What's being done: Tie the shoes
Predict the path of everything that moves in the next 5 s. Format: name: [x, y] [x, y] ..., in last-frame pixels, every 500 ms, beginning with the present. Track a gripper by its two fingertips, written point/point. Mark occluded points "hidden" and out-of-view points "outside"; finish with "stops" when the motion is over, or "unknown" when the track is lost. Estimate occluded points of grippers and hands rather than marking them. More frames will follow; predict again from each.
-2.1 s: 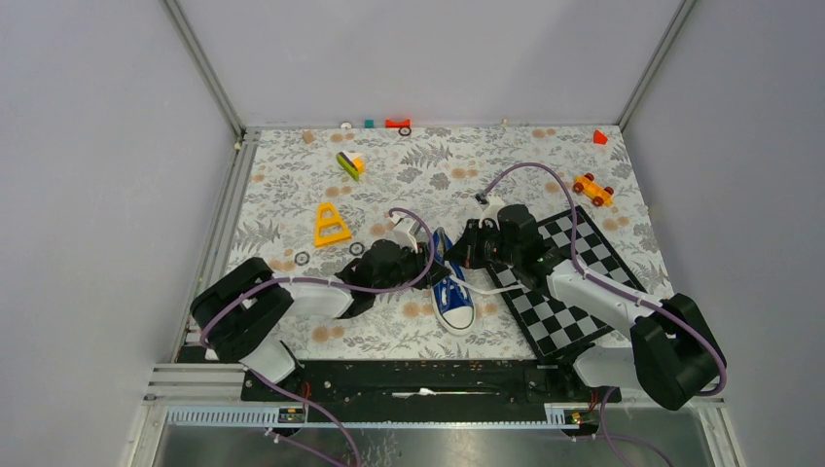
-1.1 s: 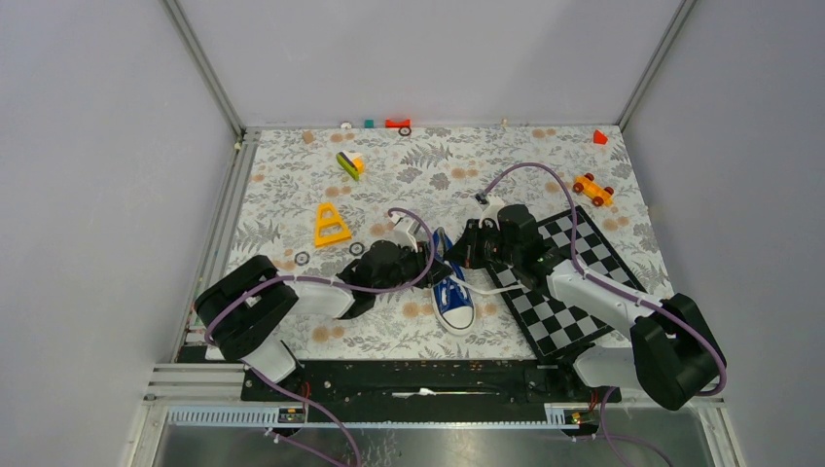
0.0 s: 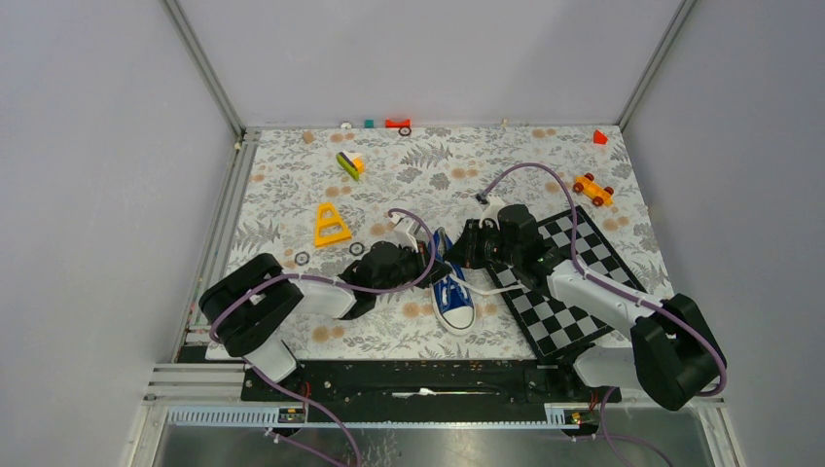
robot's right gripper: [443, 255]/[445, 255] [459, 247]/[475, 244] [481, 302]/[491, 302] [451, 256]/[464, 254] [436, 254]/[449, 251] [434, 253]/[444, 251] [437, 249]/[437, 249] stops

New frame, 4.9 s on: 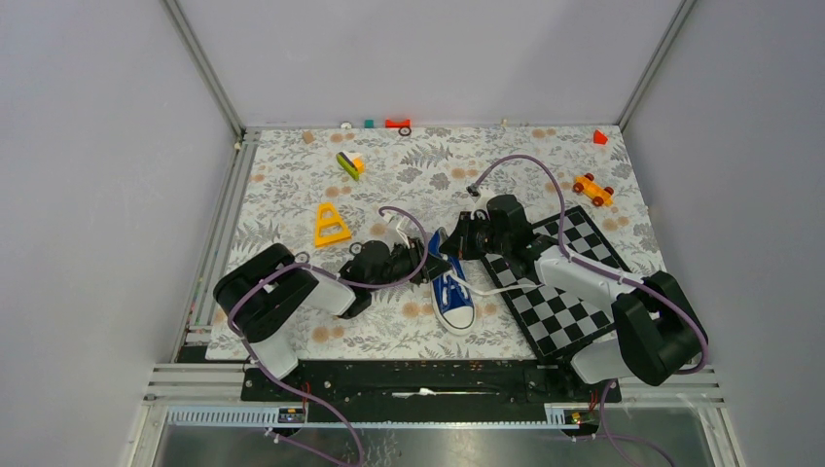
robot's right gripper: [440, 248]/[440, 248] [440, 248]/[440, 248] [440, 248]/[440, 248] [440, 248]/[440, 248] [440, 248]/[440, 248] [440, 249]/[440, 249] [437, 248]/[447, 247] [474, 284]/[485, 282] [465, 321]/[481, 322] [457, 306]/[475, 306] [460, 296]/[461, 296]

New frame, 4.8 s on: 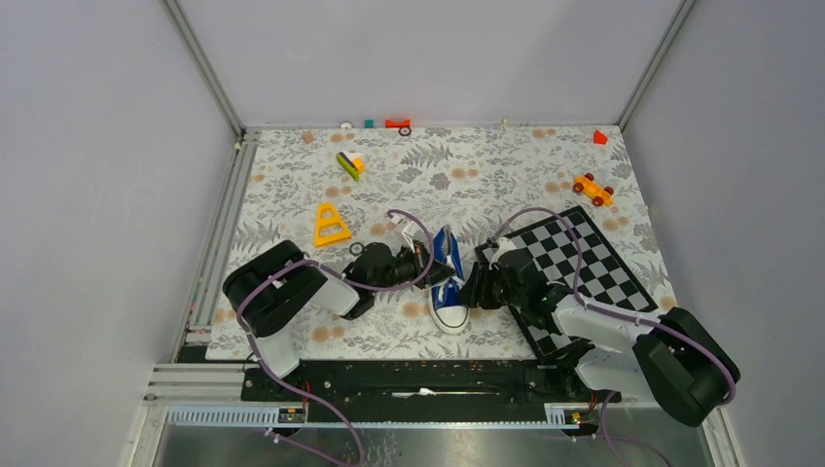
blue sneaker with white laces: [447, 281] [445, 293] [436, 309] stops
robot's left gripper: [456, 271]/[456, 271] [454, 276]/[454, 276] [454, 291]/[454, 291] [450, 296]/[450, 296] [441, 302]/[441, 302] [437, 302]/[437, 302] [435, 302]/[435, 302] [433, 302]/[434, 303] [420, 298]/[426, 305] stops
robot's right gripper: [456, 296]/[466, 296] [462, 304]/[462, 304] [446, 323]/[456, 322] [447, 295]/[462, 290] [441, 285]/[455, 281] [428, 292]/[441, 286] [424, 289]/[433, 286] [426, 289]/[426, 289] stops

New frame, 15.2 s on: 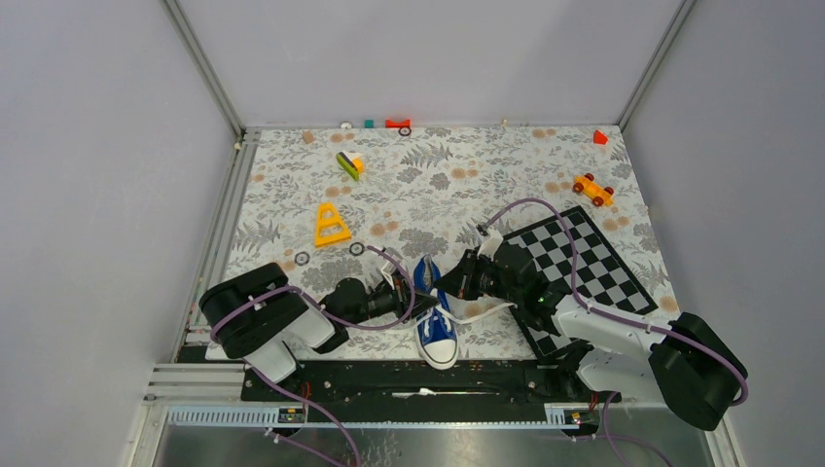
robot's right gripper: [435, 283]/[435, 283] [431, 282]/[443, 282] [486, 292]/[511, 296] [486, 309]/[506, 320] [494, 306]/[494, 306] [461, 295]/[461, 295] [443, 290]/[443, 290] [444, 275]/[444, 275] [434, 278]/[434, 278] [432, 269]/[432, 269] [414, 273]/[414, 273]

